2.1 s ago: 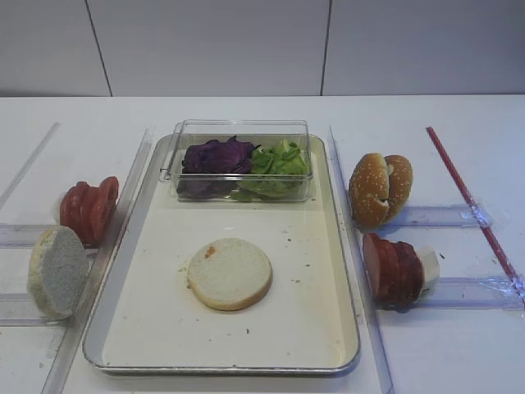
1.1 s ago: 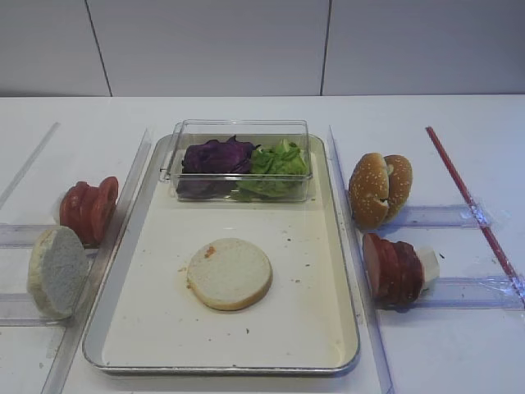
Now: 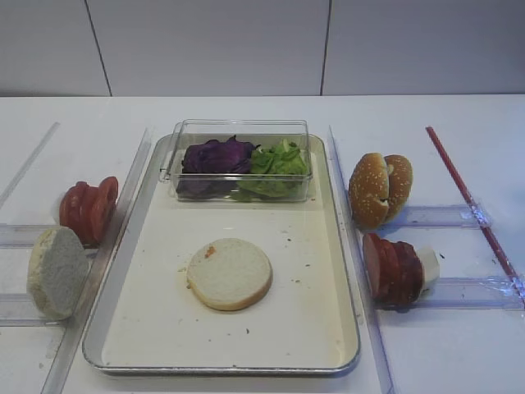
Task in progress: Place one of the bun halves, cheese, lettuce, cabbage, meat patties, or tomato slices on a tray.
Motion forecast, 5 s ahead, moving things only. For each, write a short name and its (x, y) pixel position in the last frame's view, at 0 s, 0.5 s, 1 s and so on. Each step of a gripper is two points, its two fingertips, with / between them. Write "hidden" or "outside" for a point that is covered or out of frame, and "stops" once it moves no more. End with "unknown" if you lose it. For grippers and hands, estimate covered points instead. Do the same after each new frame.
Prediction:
robot's right gripper: outside outside (303, 10)/(341, 11) (277, 76)/(311, 75) (266, 106)/(297, 105) (261, 136)/(288, 134) (261, 146)/(287, 144) (263, 153)/(289, 151) (265, 157)/(291, 154) (265, 159)/(290, 156) (264, 164)/(289, 161)

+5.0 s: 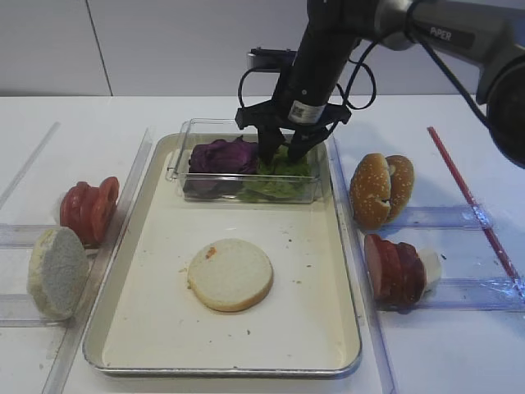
green lettuce leaf: (282, 167) (282, 168) (280, 158) (277, 148) (274, 115) (288, 140) (283, 166) (268, 191) (250, 216) (241, 235) (252, 241)
robot's right gripper: (264, 165)/(289, 162) (265, 169)/(284, 167) (268, 153)/(272, 153) (264, 124)/(268, 123) (261, 91)/(265, 90) (282, 107)/(285, 107) (261, 152)/(265, 151) (253, 154)/(256, 153) (231, 167)/(234, 166) (215, 217)/(218, 215) (227, 222)/(229, 219)

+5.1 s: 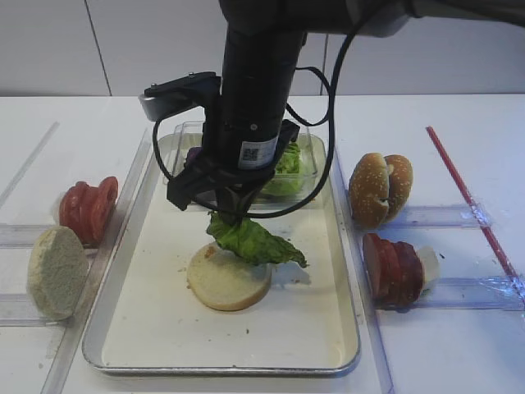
green lettuce leaf: (253, 242) (243, 250) (232, 257) (227, 260) stops
robot's right gripper: (227, 221)/(230, 219) (227, 222)/(230, 220) (217, 226)/(220, 224) (195, 238)/(226, 219) (199, 232)/(231, 212) (254, 150)/(286, 137) (368, 80)/(403, 75) (469, 49)/(512, 46) (508, 140)/outside outside outside

